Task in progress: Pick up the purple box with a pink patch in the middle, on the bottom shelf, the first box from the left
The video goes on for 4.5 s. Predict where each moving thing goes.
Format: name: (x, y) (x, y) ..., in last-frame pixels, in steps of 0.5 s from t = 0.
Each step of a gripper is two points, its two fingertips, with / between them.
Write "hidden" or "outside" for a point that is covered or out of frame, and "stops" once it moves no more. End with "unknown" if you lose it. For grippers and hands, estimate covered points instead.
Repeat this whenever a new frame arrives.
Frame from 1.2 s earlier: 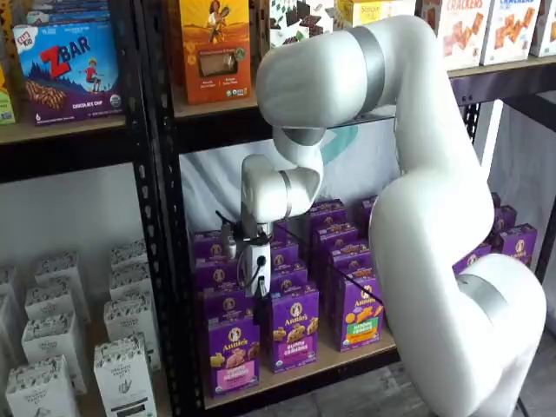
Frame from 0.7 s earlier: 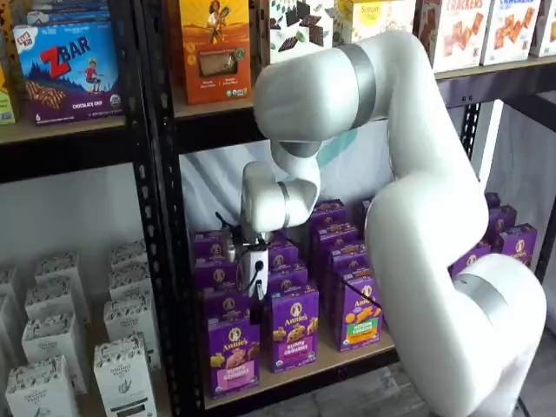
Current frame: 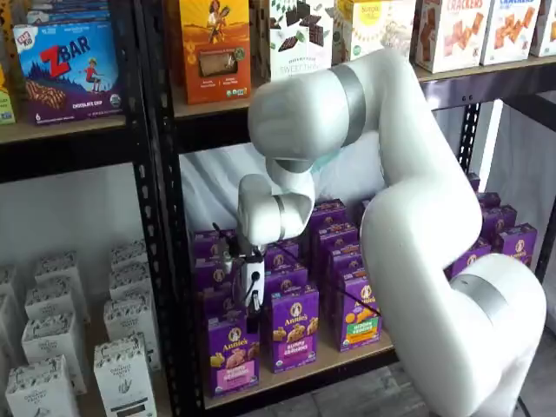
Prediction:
robot gripper: (253, 333)/(245, 305) (252, 342)/(243, 311) (252, 347)/(243, 315) (251, 348)/(242, 317) (248, 350)/(240, 321) (247, 349)/(241, 326) (246, 346)/(241, 329) (245, 345)/(242, 331) stops

